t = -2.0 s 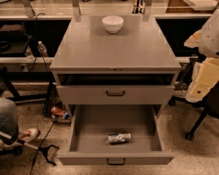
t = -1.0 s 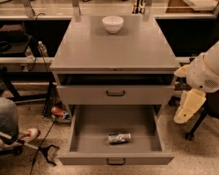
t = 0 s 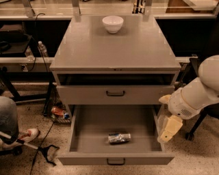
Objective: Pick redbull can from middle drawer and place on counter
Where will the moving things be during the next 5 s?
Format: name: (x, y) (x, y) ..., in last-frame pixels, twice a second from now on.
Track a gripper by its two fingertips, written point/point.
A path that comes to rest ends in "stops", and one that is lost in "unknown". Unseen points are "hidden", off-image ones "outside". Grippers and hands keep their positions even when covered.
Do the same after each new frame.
robot gripper: (159, 100)/(160, 141) (153, 104)/(154, 142) (145, 111)/(145, 145) (142, 112)/(142, 145) (140, 114)/(138, 146) (133, 113)/(132, 145) (126, 115)/(127, 146) (124, 119)/(125, 146) (121, 124)/(122, 147) (120, 130)/(120, 145) (122, 131)/(122, 143)

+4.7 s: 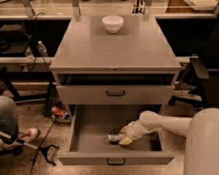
silver Red Bull can: (119, 138) (122, 137) (129, 132) (134, 130) (140, 125) (147, 116) (156, 102) (155, 101) (155, 90) (156, 77) (154, 64)
robot gripper: (120, 132)/(120, 143) (123, 131)/(123, 142) (132, 127)/(131, 139) (136, 125)/(136, 138) (143, 119)/(142, 133) (151, 110)/(149, 124) (161, 96)/(158, 111) (160, 95)/(157, 109) (161, 84)/(158, 99) (162, 70)/(159, 86) (160, 57)/(157, 73)

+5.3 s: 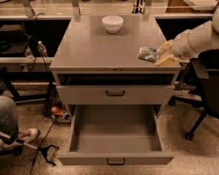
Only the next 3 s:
silver Red Bull can: (152, 55) (145, 47) (141, 44) (137, 43) (135, 44) (133, 45) (132, 48)
robot gripper: (158, 49)/(155, 64) (151, 42)/(148, 56) (147, 39)/(143, 53) (143, 38)/(139, 51) (141, 39)/(137, 52) (141, 38)/(137, 54) (144, 32)/(138, 59)

